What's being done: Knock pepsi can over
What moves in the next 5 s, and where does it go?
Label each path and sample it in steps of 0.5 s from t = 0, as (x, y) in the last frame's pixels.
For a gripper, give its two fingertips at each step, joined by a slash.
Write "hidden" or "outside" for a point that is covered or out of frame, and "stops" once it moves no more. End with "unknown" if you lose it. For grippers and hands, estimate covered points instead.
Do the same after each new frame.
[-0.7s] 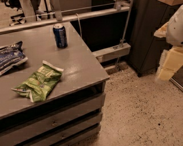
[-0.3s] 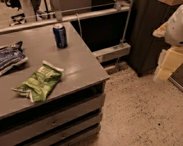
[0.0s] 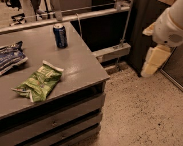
blue pepsi can: (60, 36) (60, 36) (60, 36) (60, 36) (60, 36) (60, 36) (60, 36) (60, 36) (59, 37) (60, 36) (62, 33)
robot gripper with yellow fingers: (144, 75)/(143, 33) (118, 60)/(121, 24) (100, 49)/(105, 18) (87, 42)/(94, 15) (78, 39)/(85, 16) (72, 41)/(78, 19) (65, 43)/(71, 22) (59, 45)/(65, 25) (55, 42)/(59, 30) (57, 40)/(60, 31) (60, 36)/(61, 27)

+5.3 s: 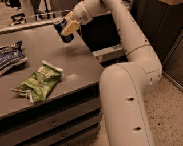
blue pepsi can: (63, 30) (69, 27) (75, 23) (79, 32) (80, 52) (79, 53) (75, 58) (73, 62) (73, 66) stops
robot gripper with yellow fingers: (62, 34)/(61, 25) (71, 33)/(65, 23) (80, 31)/(69, 21) (86, 40)/(72, 28) (88, 58)/(73, 49) (86, 59)/(71, 50) (83, 64)/(67, 55) (81, 69)/(65, 60) (81, 72)/(65, 64) (85, 71)/(61, 60) (89, 70)/(56, 56)

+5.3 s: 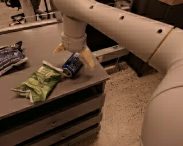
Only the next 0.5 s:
robot gripper with yellow fingers: (92, 69)/(53, 53) (100, 70)/(58, 44)

